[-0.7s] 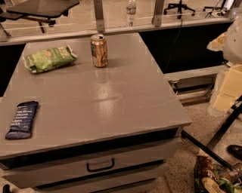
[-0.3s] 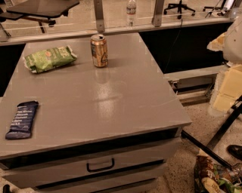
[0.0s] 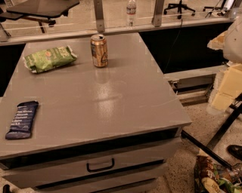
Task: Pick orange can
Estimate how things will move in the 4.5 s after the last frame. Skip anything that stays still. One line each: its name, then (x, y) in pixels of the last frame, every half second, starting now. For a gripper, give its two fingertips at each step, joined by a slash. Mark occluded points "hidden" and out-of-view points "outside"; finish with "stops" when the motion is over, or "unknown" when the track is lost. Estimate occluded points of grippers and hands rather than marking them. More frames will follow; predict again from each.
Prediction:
robot gripper: (212, 112)/(209, 45) (202, 82)/(209, 24) (177, 56)/(190, 9) (149, 40)/(164, 3) (127, 40)/(141, 9) (118, 43)/(132, 13) (101, 48)/(116, 20) (94, 53)/(109, 26) (89, 53)/(100, 34) (87, 49)/(93, 39)

